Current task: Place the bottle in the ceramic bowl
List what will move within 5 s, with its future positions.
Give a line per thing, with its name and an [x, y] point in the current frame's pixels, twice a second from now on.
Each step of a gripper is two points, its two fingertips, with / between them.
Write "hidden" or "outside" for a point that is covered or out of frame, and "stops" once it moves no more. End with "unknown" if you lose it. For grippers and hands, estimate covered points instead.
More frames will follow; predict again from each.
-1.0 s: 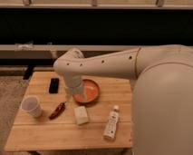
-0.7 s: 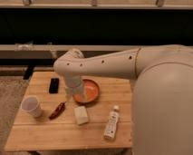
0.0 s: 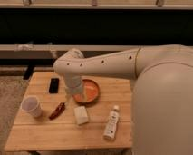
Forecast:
white plastic bottle: [112, 124] [112, 124] [112, 124] [112, 124] [112, 124] [112, 124] [112, 124] [112, 124] [112, 124] [110, 118] [106, 106]
robot's right gripper: [67, 102]/[86, 100] [67, 102]/[86, 100] [67, 102]/[86, 100] [72, 101]/[90, 100] [89, 105]/[107, 107] [100, 111]/[117, 116] [105, 114]/[122, 118] [106, 116]/[123, 121] [106, 118]/[120, 122] [111, 117]/[113, 118] [106, 106]/[107, 106]

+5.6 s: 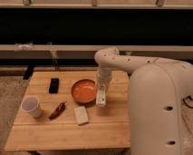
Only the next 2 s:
white plastic bottle: [102, 91] [93, 85] [87, 83] [86, 85] [84, 88]
robot's right gripper: [101, 91]/[102, 91] [90, 84]/[94, 84] [79, 83]/[92, 81] [76, 84]/[94, 81] [76, 84]/[93, 81]

